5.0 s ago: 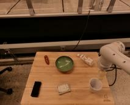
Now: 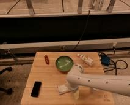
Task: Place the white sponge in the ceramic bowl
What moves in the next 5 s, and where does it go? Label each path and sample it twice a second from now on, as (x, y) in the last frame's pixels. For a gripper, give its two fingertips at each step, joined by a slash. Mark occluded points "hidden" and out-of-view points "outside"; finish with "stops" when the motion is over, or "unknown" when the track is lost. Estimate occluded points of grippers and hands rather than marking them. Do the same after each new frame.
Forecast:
robot's right gripper: (75, 98)/(65, 85) (74, 100)/(64, 87) (74, 102)/(64, 89) (70, 100)/(66, 94) (68, 97)/(68, 97) (68, 99)/(62, 91) (69, 98)/(59, 85) (69, 95)/(60, 83) (69, 94)/(60, 82) (66, 91)/(62, 85) (65, 89)/(64, 88)

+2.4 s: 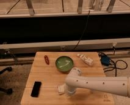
white sponge: (64, 89) (64, 89) (64, 90) (64, 90) (64, 90) (64, 91) (64, 91) (64, 90) (65, 88) (68, 85) (70, 82)
robot's right gripper: (69, 99)/(64, 92) (69, 98)/(59, 86) (69, 95)/(60, 83) (69, 94)/(60, 82) (67, 91)/(62, 85) (65, 89)/(64, 88) (65, 90)/(64, 89) (65, 89)/(64, 88) (67, 87)/(66, 86) (70, 84)/(70, 84) (71, 80)/(71, 80)

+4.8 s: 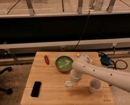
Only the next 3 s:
white sponge: (70, 83) (69, 81) (69, 78) (68, 75) (68, 73) (67, 70) (67, 69)
robot's right gripper: (72, 82)/(71, 82) (72, 79)/(71, 78) (72, 76)/(71, 75) (71, 73)/(71, 72) (71, 71)/(70, 71) (70, 70)/(69, 69) (69, 69)/(68, 68)

